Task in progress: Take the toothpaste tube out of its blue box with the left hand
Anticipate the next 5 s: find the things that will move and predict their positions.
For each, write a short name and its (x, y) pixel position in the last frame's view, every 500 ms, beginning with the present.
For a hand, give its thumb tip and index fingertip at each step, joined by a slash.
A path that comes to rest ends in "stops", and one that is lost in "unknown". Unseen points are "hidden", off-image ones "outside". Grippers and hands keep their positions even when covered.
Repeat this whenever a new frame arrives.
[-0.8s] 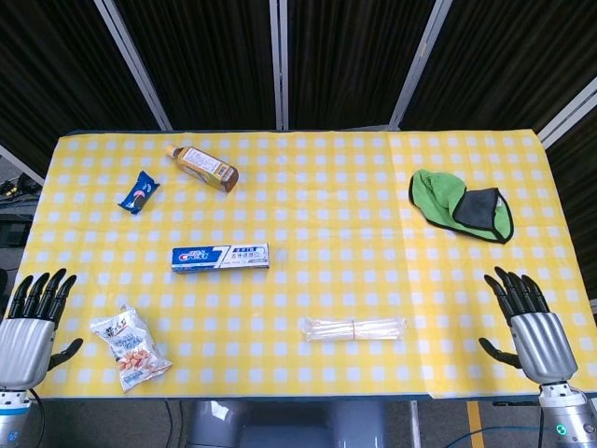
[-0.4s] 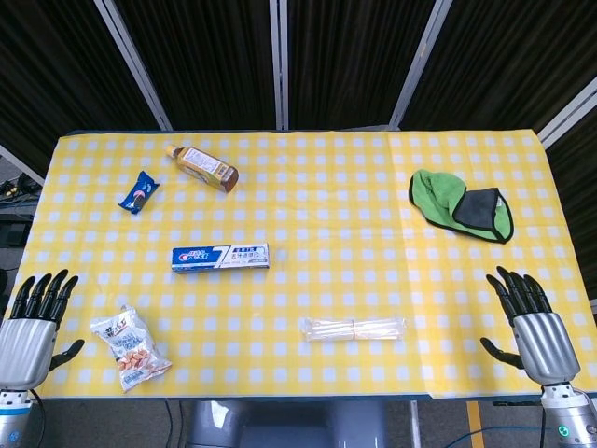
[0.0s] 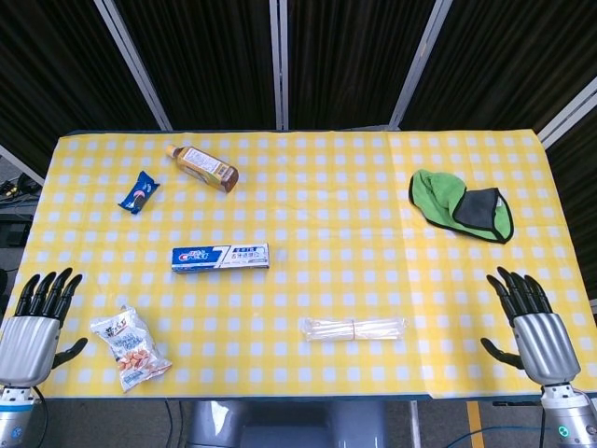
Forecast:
blue and white toothpaste box: (220, 258) (220, 258) (220, 258) (220, 258) (220, 258) (222, 251) (210, 235) (198, 219) (189, 199) (176, 186) (193, 209)
toothpaste tube with white cap: hidden hidden hidden hidden hidden hidden hidden hidden (242, 228) (240, 226) (233, 245)
left robot hand: (86, 340)/(81, 275) (117, 310)/(121, 247) (149, 288)/(160, 230) (176, 281)/(190, 232) (193, 281)/(203, 238) (197, 274)/(204, 239) (182, 255)/(194, 220) (171, 234)/(188, 199) (173, 213)/(194, 185) (162, 197)/(181, 172) (167, 222)/(187, 187)
right robot hand: (481, 340)/(487, 275) (483, 339)/(490, 274) (485, 338)/(494, 272) (490, 336)/(502, 270) (495, 334)/(510, 267) (496, 334)/(511, 268) stops

